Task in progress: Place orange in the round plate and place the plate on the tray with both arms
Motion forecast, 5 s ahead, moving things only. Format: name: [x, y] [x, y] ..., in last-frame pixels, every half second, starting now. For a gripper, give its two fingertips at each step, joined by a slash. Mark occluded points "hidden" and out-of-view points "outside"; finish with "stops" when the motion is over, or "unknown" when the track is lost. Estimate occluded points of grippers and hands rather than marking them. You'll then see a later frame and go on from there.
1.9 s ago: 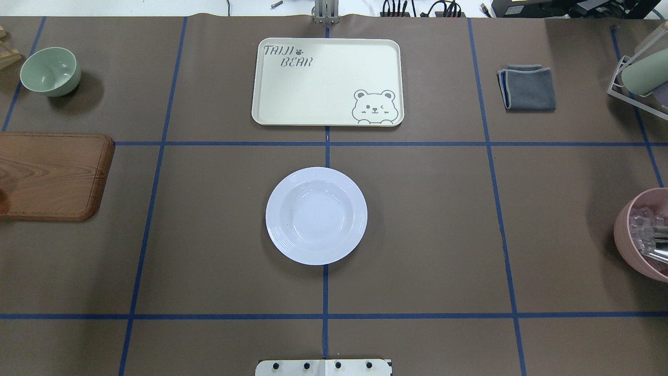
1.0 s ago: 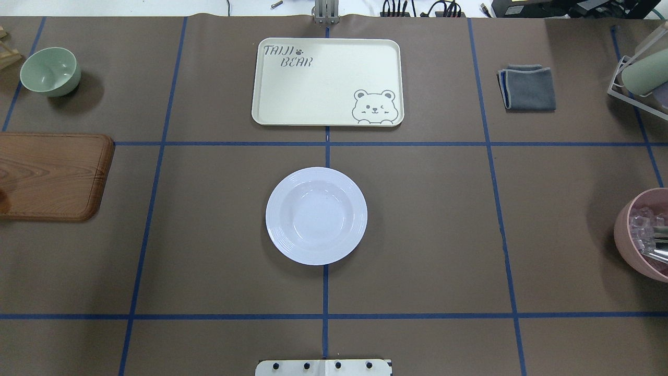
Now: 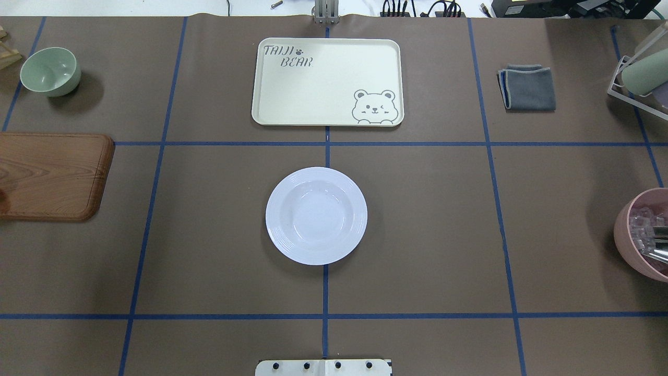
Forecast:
orange: hidden hidden hidden hidden hidden hidden hidden hidden [7, 165] [97, 126] [221, 135]
robot's left gripper: outside outside outside outside outside outside outside outside/[2, 197] [6, 160]/[27, 171] [96, 121]/[118, 126] [213, 133]/[239, 134]
robot's right gripper: outside outside [648, 104]/outside [586, 125]/[625, 126] [572, 138]/[611, 137] [571, 140]/[610, 139] [571, 141]/[611, 140] [571, 142]/[611, 141] [571, 142]/[610, 141] stops

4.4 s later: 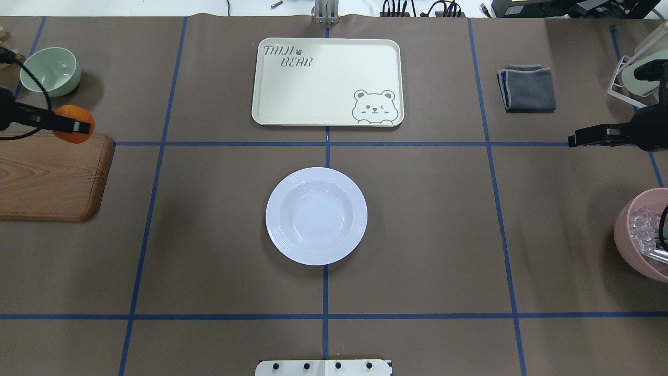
orange: [73, 124] [204, 132] [256, 163] [300, 196] [326, 215] stops
robot's left gripper: [72, 122]/[94, 129] [194, 130]/[220, 131] [274, 166]/[304, 166] [305, 211]/[335, 212] [307, 209]/[343, 210] [285, 177]/[325, 179] [186, 120]/[227, 133] [14, 90]/[54, 108] outside outside outside
robot's right gripper: [570, 142]/[609, 141] [567, 142]/[606, 141] [562, 144]/[601, 142] [560, 144]/[598, 142] [557, 143]/[596, 141] [542, 136]/[580, 136] [484, 126]/[520, 131] [407, 130]/[441, 148] [372, 162]/[404, 183] [354, 222]/[383, 244] [341, 249]/[367, 270]

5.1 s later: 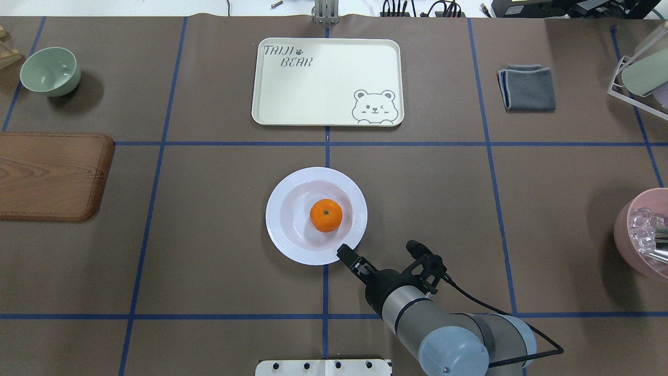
orange: [326, 215] [326, 215] [325, 215] [324, 214] [319, 203] [306, 175] [294, 148] [295, 116] [307, 87] [319, 58] [319, 57]
white round plate: [316, 215] [316, 215] [316, 215] [315, 215] [312, 205] [307, 181] [302, 157] [306, 126] [314, 96] [323, 65] [322, 66]
robot's right gripper: [341, 247]/[366, 268] [339, 234]/[360, 252] [341, 232]/[359, 247] [338, 231]/[353, 244] [342, 231]/[349, 236] [339, 211]/[341, 213] [334, 181]/[335, 183] [337, 137]/[337, 139] [337, 89]/[337, 91] [338, 77]/[339, 80] [334, 80]/[337, 94]

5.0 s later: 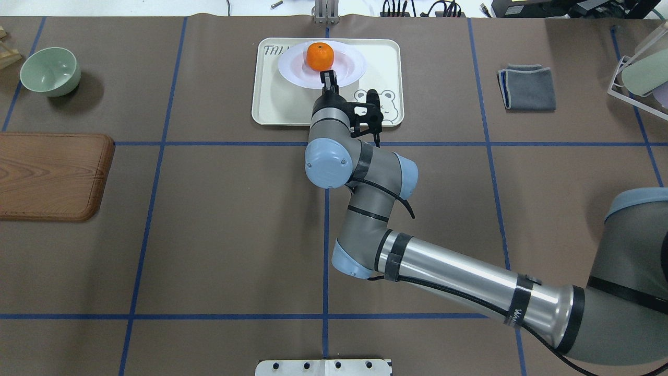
robot's right gripper: [334, 79]/[336, 90] [336, 115]/[361, 140] [364, 131]/[401, 140] [448, 110]/[491, 104] [610, 85]/[654, 69] outside outside outside outside outside outside

